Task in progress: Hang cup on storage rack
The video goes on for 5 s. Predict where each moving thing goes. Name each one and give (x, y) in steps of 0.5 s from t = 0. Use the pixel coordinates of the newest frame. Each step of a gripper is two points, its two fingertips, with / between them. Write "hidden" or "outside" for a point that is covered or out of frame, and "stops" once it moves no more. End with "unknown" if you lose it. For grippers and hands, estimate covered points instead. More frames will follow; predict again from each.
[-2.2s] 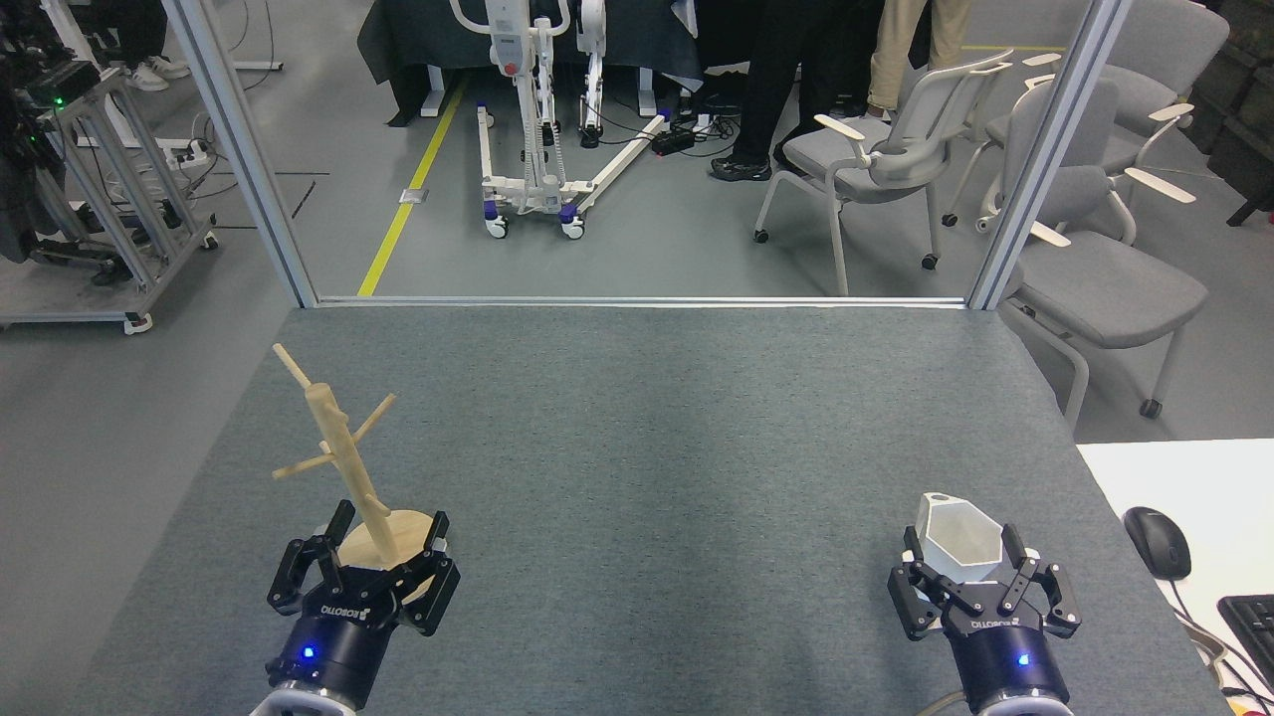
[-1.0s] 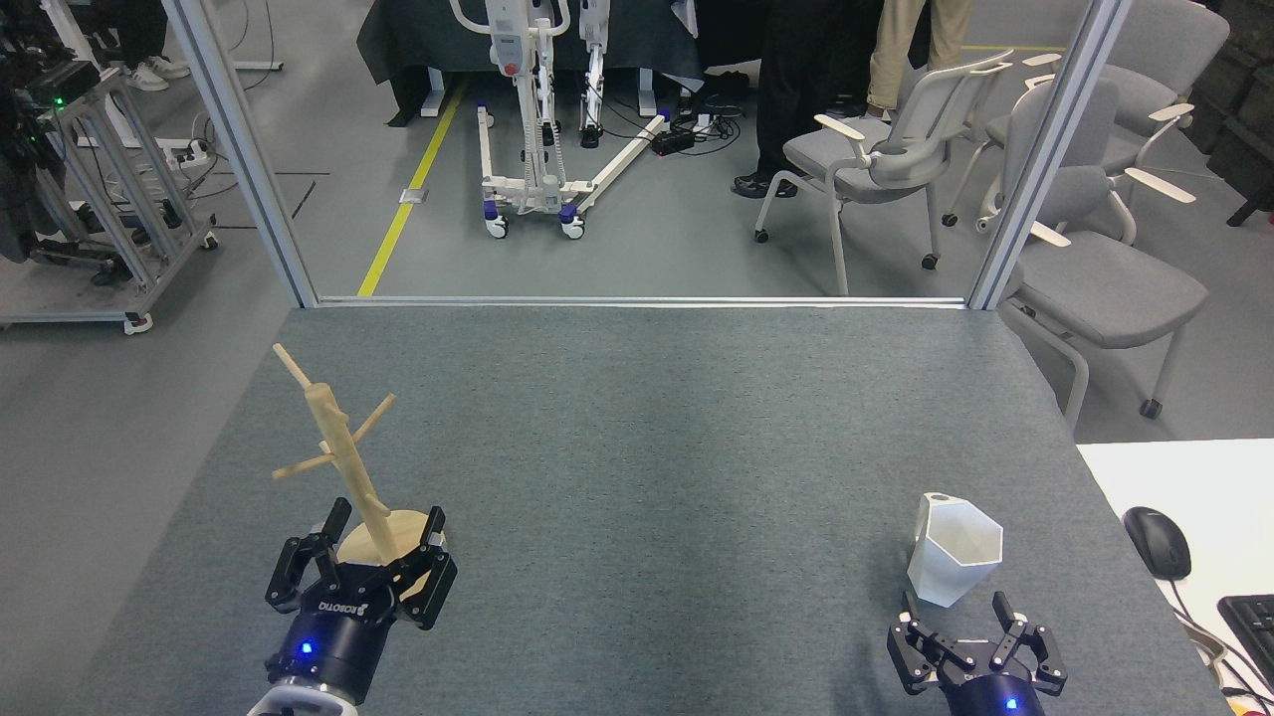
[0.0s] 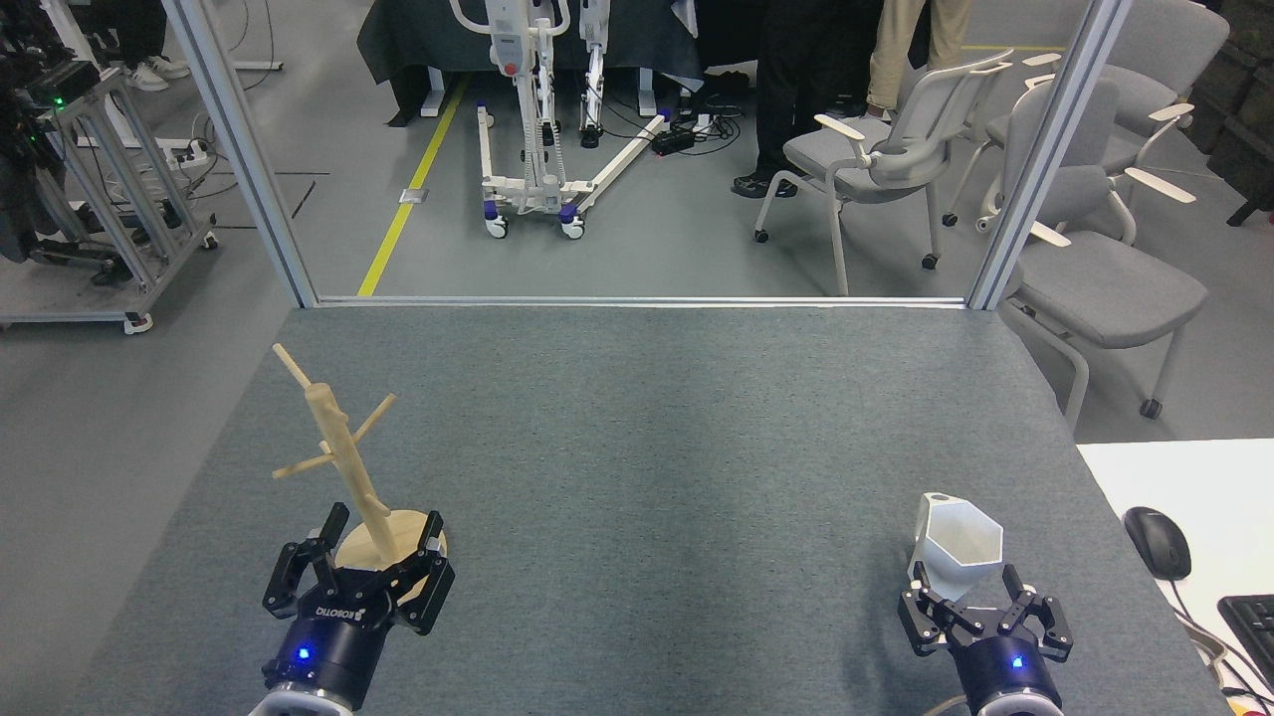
white hexagonal cup: (953, 549) (953, 549) (953, 546) (953, 512) (914, 448) (829, 390) (746, 341) (746, 284) (743, 281) (731, 290) (720, 298)
robot's left gripper: (349, 504)/(434, 512) (350, 510)/(436, 518) (351, 509)/(436, 518) (352, 507)/(437, 516) (375, 515)/(458, 527) (521, 559)/(599, 586) (627, 544)/(716, 563) (633, 494)/(721, 515) (639, 403)/(723, 422) (663, 360)/(745, 383) (668, 341)/(748, 367)
robot's right gripper: (1008, 572)/(926, 569) (1004, 549)/(922, 547) (996, 528)/(928, 526) (964, 506)/(956, 505) (943, 431)/(943, 431) (834, 375)/(834, 375) (754, 322)/(754, 322) (753, 264)/(753, 264) (757, 257)/(757, 257) (736, 275)/(736, 275) (725, 283)/(725, 283)

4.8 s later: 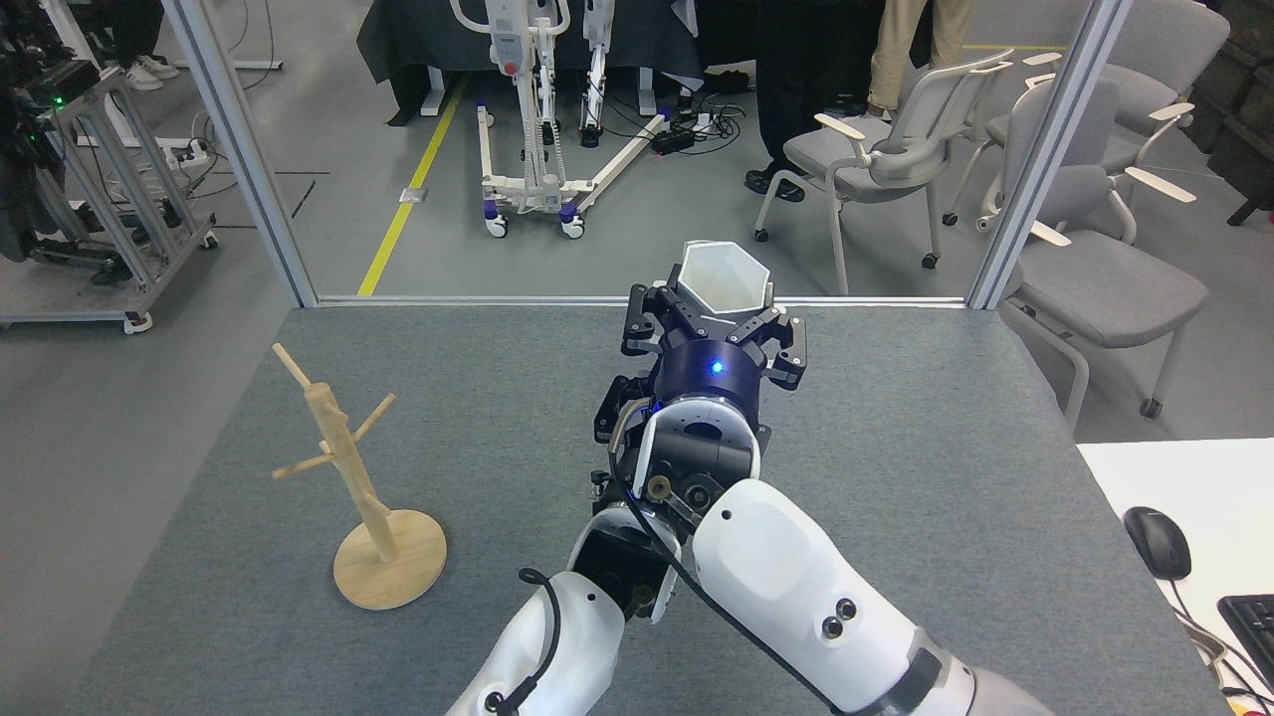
white hexagonal cup: (721, 296) (719, 302) (709, 302) (713, 304) (708, 306) (707, 317) (707, 355) (667, 419) (521, 495) (339, 558) (304, 541)
robot's left gripper: (669, 354)/(748, 380) (667, 316)/(746, 342) (665, 300)/(730, 320) (704, 306)/(717, 311) (722, 310)/(727, 311) (727, 321)/(729, 322) (730, 349)/(730, 349) (692, 416)/(692, 416) (550, 467)/(550, 467) (330, 528)/(330, 528) (283, 529)/(283, 529)
robot's right gripper: (727, 280)/(727, 280) (725, 287)/(725, 287) (720, 287)/(720, 287) (727, 293)/(718, 291) (764, 294)/(665, 276) (808, 211)/(699, 200) (1001, 324)/(905, 317) (1002, 503)/(917, 495) (999, 531)/(915, 520) (978, 538)/(894, 529) (944, 530)/(860, 525)

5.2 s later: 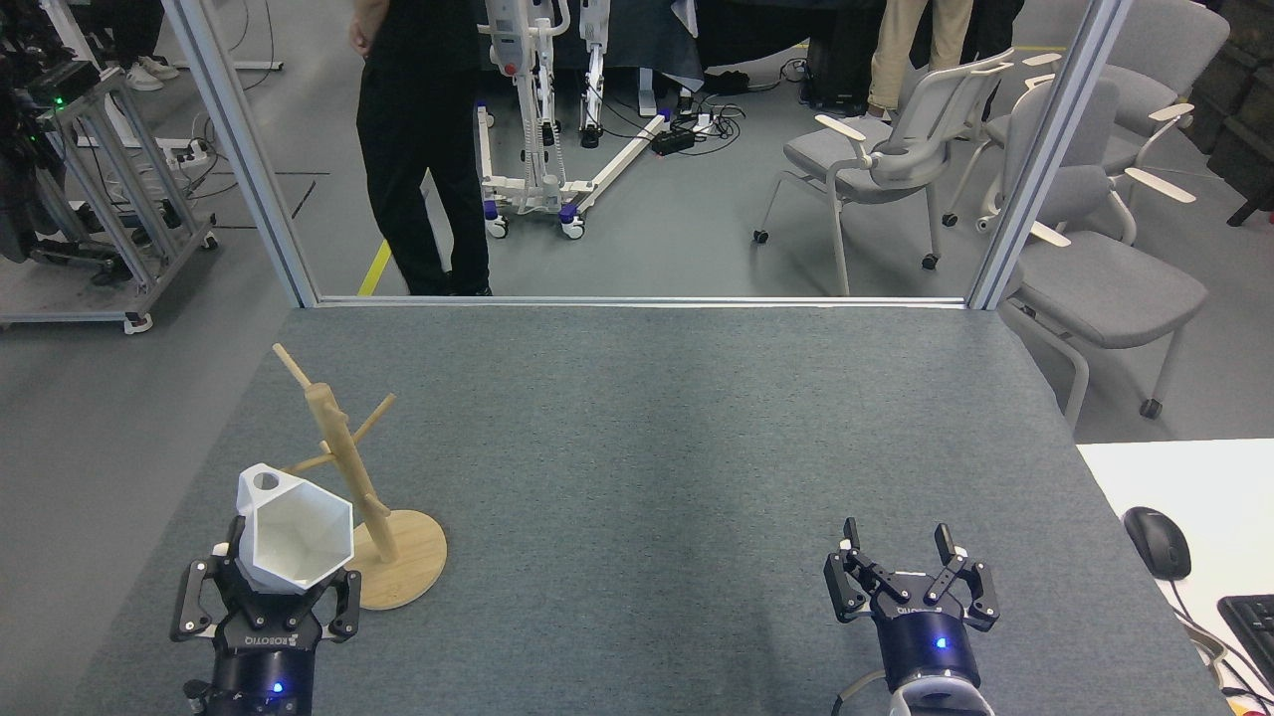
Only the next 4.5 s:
white hexagonal cup: (293, 531) (293, 507) (297, 505) (321, 505) (335, 507) (350, 517) (384, 526) (382, 535) (363, 547) (366, 545)
wooden cup rack: (360, 489) (360, 489) (360, 489) (360, 491) (360, 492) (362, 496) (362, 511) (357, 521) stops
robot's left gripper: (280, 512)/(280, 512) (279, 489)/(279, 489) (283, 486)/(283, 486) (311, 487)/(311, 487) (280, 487)/(374, 500) (292, 495)/(384, 506) (351, 542)/(436, 560) (487, 587)/(560, 623) (617, 518)/(697, 558) (557, 449)/(640, 452)

